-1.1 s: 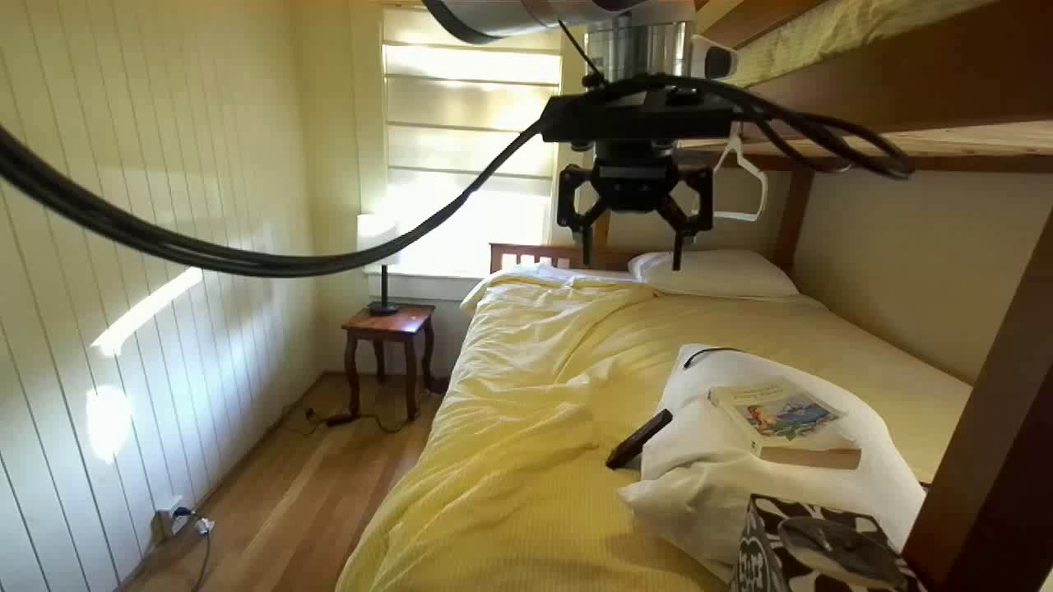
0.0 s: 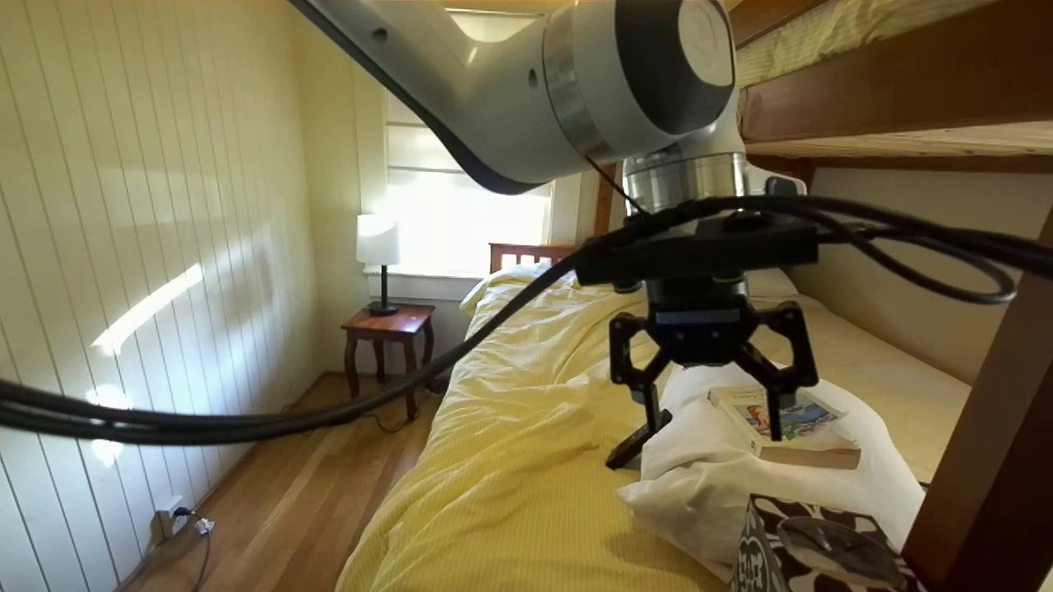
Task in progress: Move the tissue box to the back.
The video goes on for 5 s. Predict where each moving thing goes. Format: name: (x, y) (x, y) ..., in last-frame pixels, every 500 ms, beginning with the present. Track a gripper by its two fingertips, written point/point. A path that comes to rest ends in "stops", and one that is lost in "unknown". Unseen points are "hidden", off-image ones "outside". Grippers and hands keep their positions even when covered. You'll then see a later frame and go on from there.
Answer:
patterned tissue box: (818, 579) (818, 579) (818, 579) (818, 579) (818, 579) (817, 579) (808, 581) (789, 519) (765, 432) (729, 372) (723, 342)
gripper: (777, 434)/(666, 429) (845, 491)/(725, 487) (827, 521)/(717, 509) (807, 537)/(703, 517) (810, 534)/(706, 516) (809, 545)/(705, 527) (777, 572)/(704, 555) (756, 562)/(736, 557) (727, 442)/(722, 442) (678, 359)/(673, 360) (681, 323)/(677, 324)

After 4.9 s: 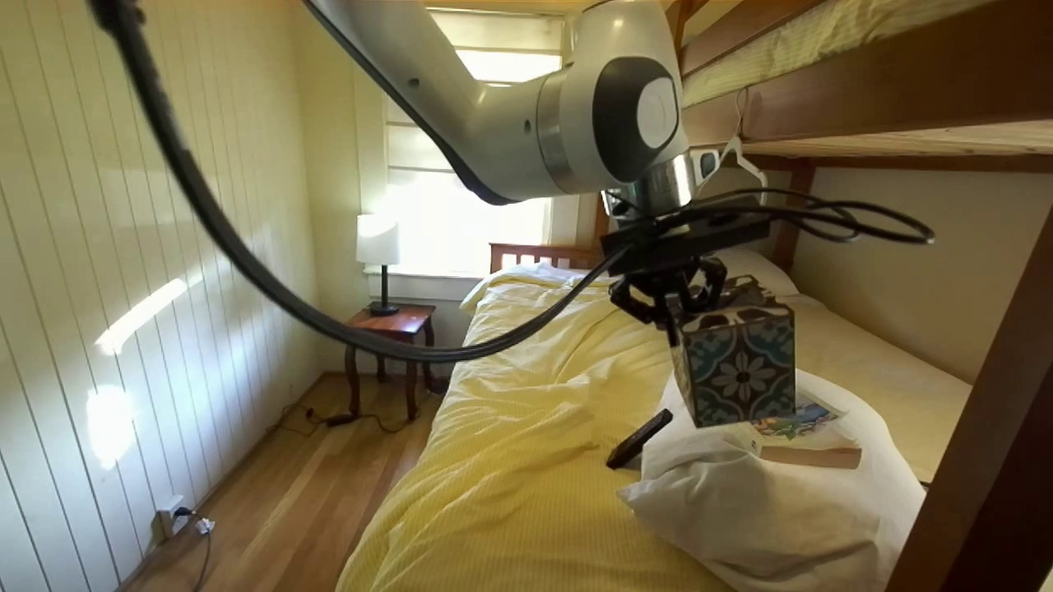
patterned tissue box: (732, 354) (666, 269) (619, 270) (574, 280) (538, 343) (542, 386) (563, 384) (563, 366) (559, 374) stops
gripper: (681, 340)/(677, 341) (632, 264)/(629, 265) (583, 243)/(581, 244) (554, 275)/(552, 276) (513, 338)/(511, 339) (528, 384)/(526, 385) (546, 375)/(543, 376) (544, 358)/(542, 359) (541, 372)/(539, 373) (544, 358)/(530, 366) (554, 340)/(523, 353)

